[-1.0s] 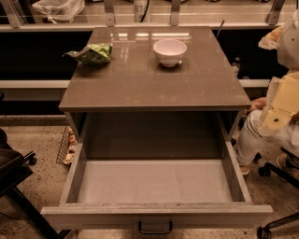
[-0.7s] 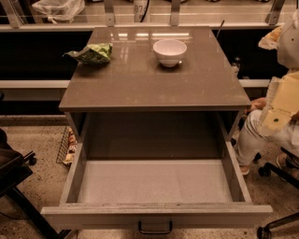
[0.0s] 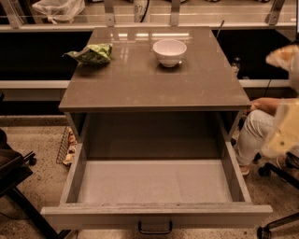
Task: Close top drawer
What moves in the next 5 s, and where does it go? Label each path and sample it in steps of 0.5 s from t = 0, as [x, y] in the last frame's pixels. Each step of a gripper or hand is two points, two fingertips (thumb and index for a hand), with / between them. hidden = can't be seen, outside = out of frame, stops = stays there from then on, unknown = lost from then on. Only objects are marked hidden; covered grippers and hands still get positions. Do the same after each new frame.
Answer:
gray top drawer with black handle: [155, 170] [155, 170] [155, 170] [155, 170] [155, 170] [155, 168] [154, 162] [154, 156] [154, 151] [154, 137] [154, 129]
robot gripper with yellow fingers: [267, 60]/[263, 153] [275, 115]/[270, 199] [278, 181]/[278, 237] [254, 218]/[259, 237] [240, 235]/[245, 237] [232, 236]/[235, 237] [225, 228]/[227, 233] [218, 220]/[219, 229] [211, 201]/[211, 211] [202, 187]/[203, 193] [190, 163]/[191, 167]
human hand: [246, 111]/[243, 114] [246, 111]/[243, 114] [246, 111]/[243, 114] [246, 111]/[243, 114] [246, 111]/[243, 114] [246, 111]/[243, 114] [246, 111]/[243, 114] [246, 111]/[243, 114] [246, 111]/[243, 114] [267, 121]/[265, 115] outside

